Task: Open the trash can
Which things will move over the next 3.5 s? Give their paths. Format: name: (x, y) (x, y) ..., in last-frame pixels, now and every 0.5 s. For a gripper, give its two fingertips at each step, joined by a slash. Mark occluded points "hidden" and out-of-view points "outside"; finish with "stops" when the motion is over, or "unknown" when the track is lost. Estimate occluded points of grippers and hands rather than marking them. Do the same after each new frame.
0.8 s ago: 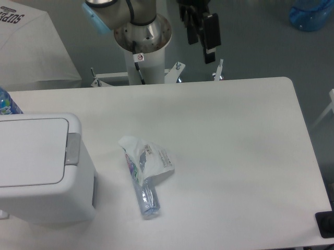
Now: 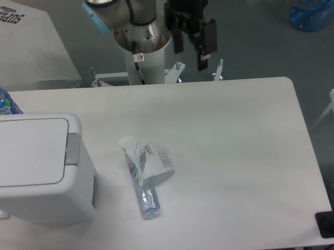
gripper: (203, 67)/(180, 52) (172, 110)/(138, 99) (134, 139)/(91, 136) (125, 144)/(83, 145) (122, 147)/(80, 148) (118, 150)/(77, 150) stops

